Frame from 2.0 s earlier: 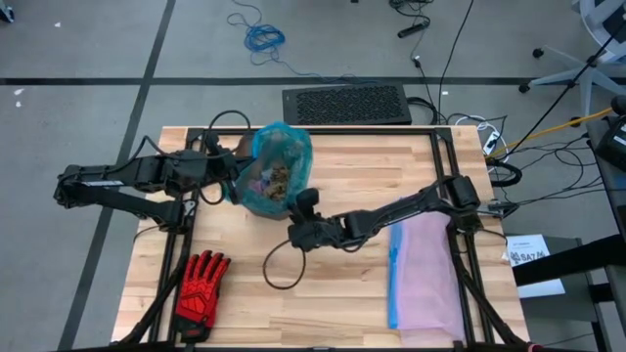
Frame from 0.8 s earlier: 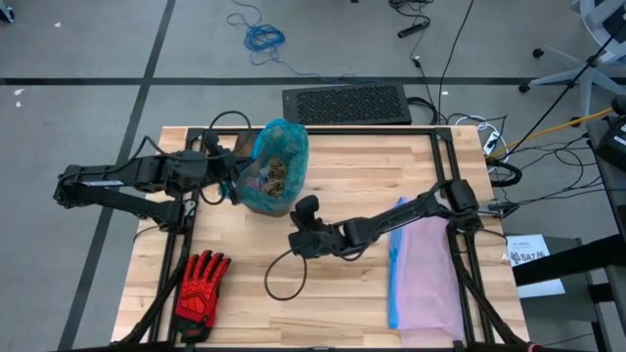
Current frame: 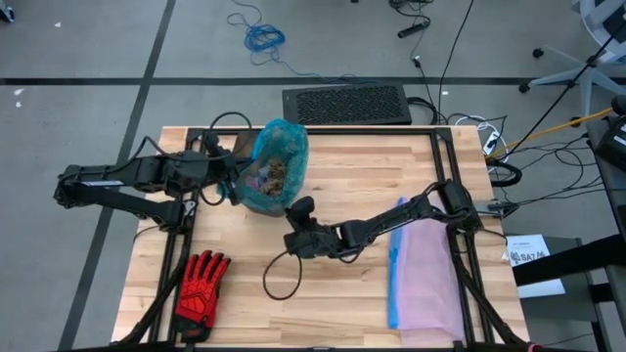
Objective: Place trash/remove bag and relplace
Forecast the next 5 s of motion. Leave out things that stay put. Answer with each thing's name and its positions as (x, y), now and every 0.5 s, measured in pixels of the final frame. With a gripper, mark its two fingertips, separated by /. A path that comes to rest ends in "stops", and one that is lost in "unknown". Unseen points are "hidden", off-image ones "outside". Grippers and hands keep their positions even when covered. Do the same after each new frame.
blue trash bag: (273, 167) (271, 159) (270, 158) (269, 157) (268, 156) (268, 158) (268, 154) stops
gray trash bin: (264, 172) (258, 167) (256, 166) (254, 164) stops
robot's right gripper: (287, 213)/(286, 207) (284, 199)/(283, 194) (281, 196)/(281, 196) (283, 197)/(283, 193) (280, 183)/(280, 178) (276, 196)/(276, 196) (272, 150)/(272, 150) (279, 159)/(279, 150) (284, 196)/(281, 180) (281, 187)/(281, 176) (280, 157)/(280, 157)

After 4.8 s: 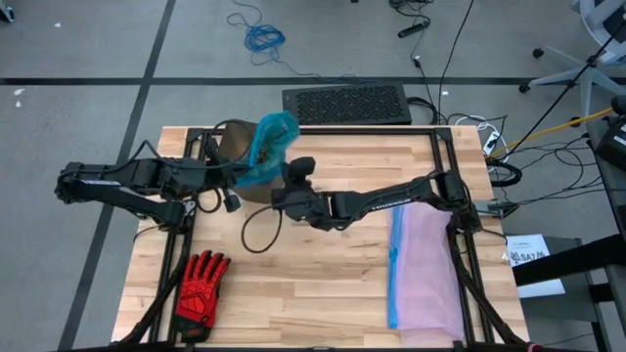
blue trash bag: (267, 152) (264, 148) (267, 148) (255, 152) (255, 155) (259, 159) (259, 163) (258, 163) (255, 162) (250, 159) (247, 159)
robot's left gripper: (251, 167)/(251, 167) (252, 169)/(252, 169) (256, 170)/(256, 170) (234, 145)/(234, 145) (217, 131)/(217, 131) (232, 139)/(232, 139) (231, 135)/(231, 135) (230, 131)/(230, 131) (230, 129)/(230, 129) (211, 114)/(211, 114) (208, 112)/(210, 116)
robot's right gripper: (283, 165)/(284, 163) (281, 129)/(281, 129) (297, 145)/(297, 145) (285, 146)/(285, 136) (279, 143)/(280, 131) (250, 144)/(252, 121) (238, 169)/(235, 148) (219, 168)/(222, 146) (218, 154)/(218, 153) (225, 154)/(225, 154) (225, 155)/(226, 152)

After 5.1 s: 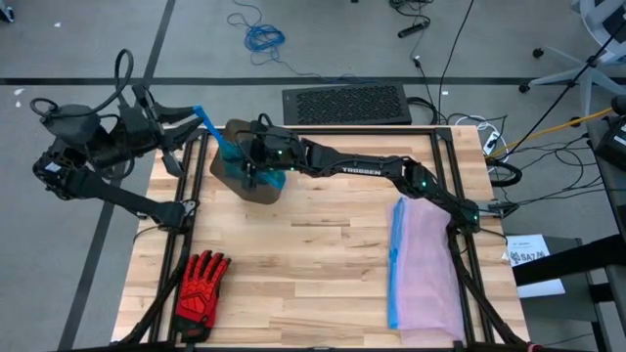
blue trash bag: (246, 158) (245, 157) (244, 158) (243, 157) (243, 155) (243, 155) (244, 155) (246, 148) (250, 138) stops
robot's left gripper: (207, 110)/(211, 118) (199, 98)/(209, 120) (207, 113)/(218, 133) (196, 111)/(209, 129) (195, 128)/(206, 145) (197, 137)/(208, 154) (202, 144)/(212, 161) (208, 146)/(216, 162) (214, 155)/(221, 172) (221, 153)/(228, 164) (227, 145)/(227, 145)
robot's right gripper: (225, 157)/(226, 151) (225, 162)/(228, 147) (226, 162)/(229, 147) (230, 158)/(232, 142) (238, 151)/(240, 135) (253, 142)/(255, 125) (228, 171)/(227, 154) (225, 132)/(227, 125) (235, 111)/(237, 108) (257, 108)/(260, 101) (302, 158)/(302, 158)

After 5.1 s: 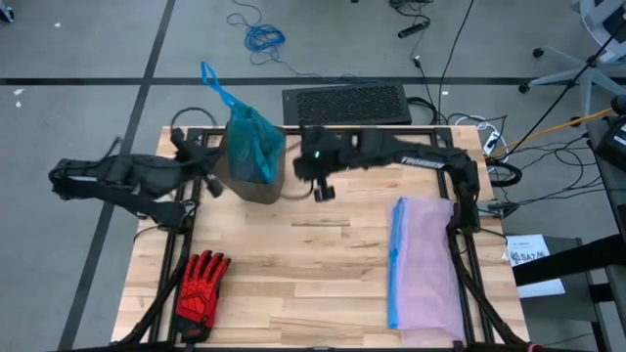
robot's left gripper: (229, 147)/(229, 147) (234, 164)/(234, 164) (249, 172)/(249, 172) (251, 169)/(251, 169) (253, 170)/(254, 172) (249, 156)/(255, 167) (253, 151)/(259, 161) (252, 151)/(252, 152) (248, 153)/(248, 153) (250, 164)/(250, 164) (253, 175)/(253, 175)
robot's right gripper: (300, 170)/(300, 170) (294, 169)/(294, 168) (280, 177)/(284, 165) (267, 172)/(268, 171) (267, 152)/(267, 152) (266, 157)/(266, 157) (264, 167)/(264, 167) (277, 168)/(278, 159) (262, 158)/(264, 149) (261, 151)/(261, 151) (270, 143)/(270, 143)

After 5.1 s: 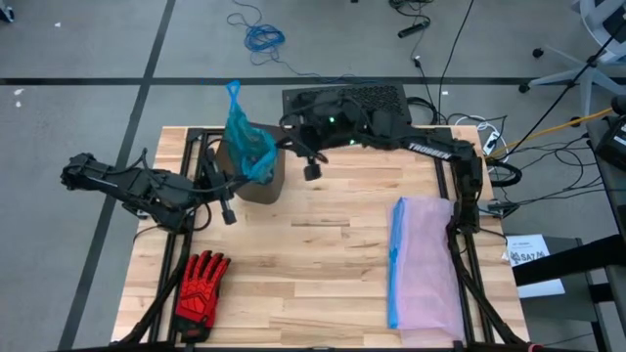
robot's left gripper: (254, 176)/(254, 176) (254, 177)/(254, 177) (254, 178)/(254, 178) (250, 179)/(250, 179) (250, 179)/(250, 179) (252, 180)/(252, 180) (259, 182)/(259, 182) (261, 183)/(261, 183) (261, 182)/(261, 182) (257, 172)/(260, 179) (257, 163)/(263, 179)
robot's right gripper: (277, 146)/(277, 146) (288, 167)/(284, 151) (275, 160)/(272, 150) (310, 157)/(309, 146) (335, 176)/(335, 171) (316, 167)/(316, 167) (286, 170)/(288, 163) (272, 156)/(275, 150) (273, 154)/(273, 153) (279, 149)/(279, 149) (279, 149)/(279, 149)

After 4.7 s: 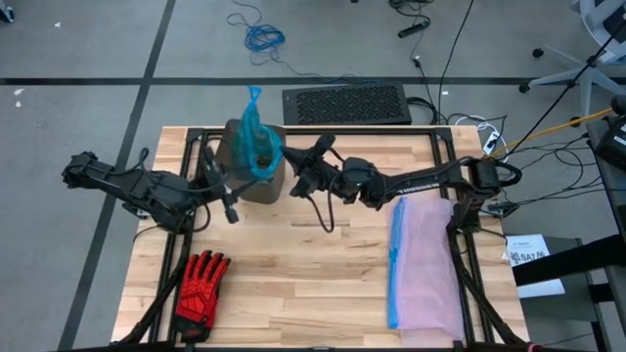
robot's left gripper: (254, 167)/(258, 179) (262, 161)/(270, 180) (265, 151)/(277, 170) (270, 161)/(271, 162) (266, 161)/(266, 161) (256, 157)/(256, 157) (256, 158)/(256, 158) (260, 161)/(260, 161) (262, 162)/(262, 162) stops
robot's right gripper: (280, 147)/(280, 147) (278, 152)/(278, 152) (273, 170)/(273, 170) (275, 167)/(275, 167) (279, 161)/(279, 161) (288, 153)/(288, 153) (283, 167)/(285, 160) (277, 167)/(280, 154) (277, 164)/(278, 157) (276, 168)/(277, 161) (276, 167)/(278, 153)

